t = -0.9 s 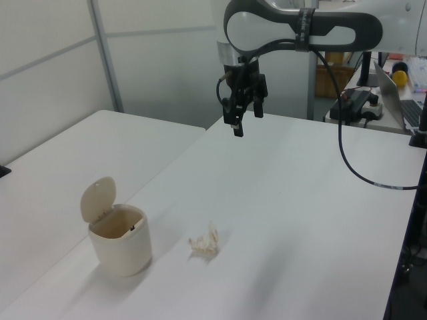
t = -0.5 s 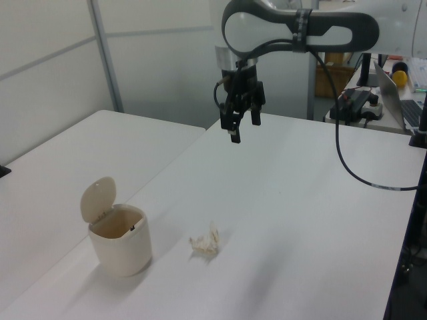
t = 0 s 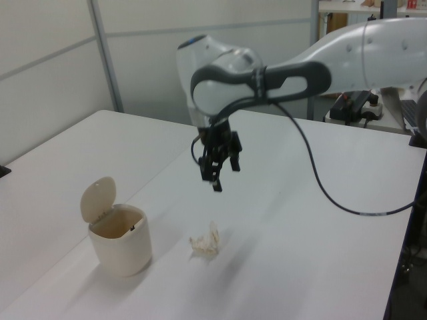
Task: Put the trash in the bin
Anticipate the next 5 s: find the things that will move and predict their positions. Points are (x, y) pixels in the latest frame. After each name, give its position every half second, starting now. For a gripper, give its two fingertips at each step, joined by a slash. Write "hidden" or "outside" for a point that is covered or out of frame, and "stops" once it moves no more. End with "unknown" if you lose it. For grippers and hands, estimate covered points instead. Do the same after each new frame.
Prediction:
crumpled white tissue: (206, 243) (206, 243) (207, 243) (203, 236) (163, 207) (129, 199) hidden hidden hidden hidden hidden
gripper: (236, 172)/(219, 191) (221, 209)/(204, 229) (214, 228)/(205, 239) (209, 227)/(209, 227) (176, 189)/(176, 189) (131, 183)/(131, 184) (122, 200)/(113, 211) (160, 187)/(143, 210) (213, 163)/(195, 185) (247, 131)/(226, 149) (255, 123)/(233, 139)

